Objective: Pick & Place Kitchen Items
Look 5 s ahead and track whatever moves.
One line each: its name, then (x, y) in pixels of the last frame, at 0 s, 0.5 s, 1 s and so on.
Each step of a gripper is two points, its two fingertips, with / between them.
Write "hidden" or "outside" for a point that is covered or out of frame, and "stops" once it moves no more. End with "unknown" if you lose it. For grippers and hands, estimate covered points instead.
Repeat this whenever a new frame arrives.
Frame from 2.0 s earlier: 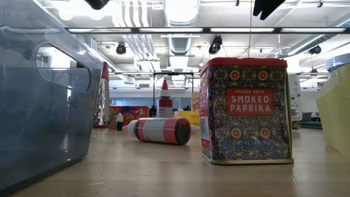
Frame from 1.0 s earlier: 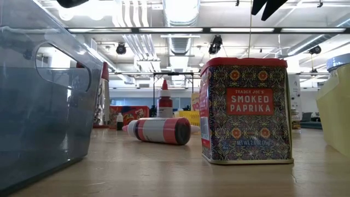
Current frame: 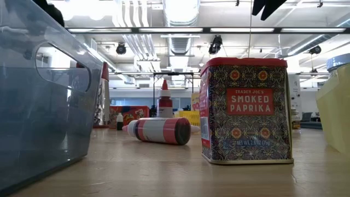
robot's left gripper: (36, 35)/(29, 23) (16, 74)/(7, 68) (15, 93)/(9, 89) (41, 94)/(29, 91) (43, 104)/(31, 102) (41, 112)/(29, 111) (37, 113)/(27, 111) (38, 112)/(31, 111) (37, 111)/(33, 110) (50, 83)/(45, 79) (96, 6)/outside

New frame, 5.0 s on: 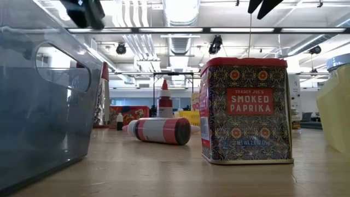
robot's left gripper: (96, 6)/outside outside outside outside outside outside outside outside outside outside outside

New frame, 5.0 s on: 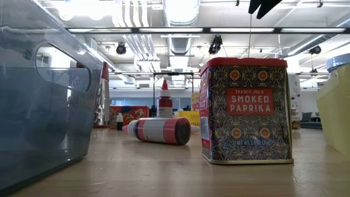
robot's left gripper: outside outside outside outside outside outside (137, 38)/(140, 38) (117, 77)/(121, 77) (118, 84)/(122, 85) (121, 84)/(126, 83) (116, 96)/(121, 95)

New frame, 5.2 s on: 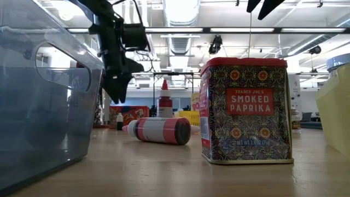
small dark dropper bottle with white cap: (120, 122) (120, 122) (120, 122) (120, 122) (118, 112) (116, 92) hidden hidden hidden hidden hidden
robot's left gripper: (118, 104)/(123, 103) (117, 116)/(123, 115) (118, 118)/(124, 118) (119, 119)/(123, 119) (119, 118)/(121, 118) (117, 76)/(118, 73) outside outside outside outside outside

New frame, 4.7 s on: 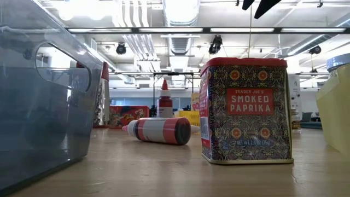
robot's left gripper: outside outside outside outside outside outside outside outside outside outside (155, 41)/(157, 39)

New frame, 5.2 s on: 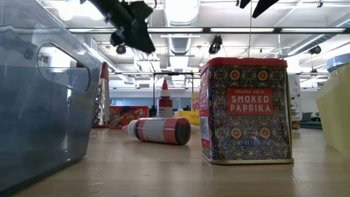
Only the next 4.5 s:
robot's left gripper: (151, 54)/(154, 52) (144, 63)/(148, 61) (142, 82)/(142, 82) (139, 98)/(139, 98) (142, 99)/(142, 99) (146, 95)/(145, 93) (155, 92)/(153, 90) (154, 92)/(152, 90) (152, 73)/(151, 71) (149, 47)/(148, 45)

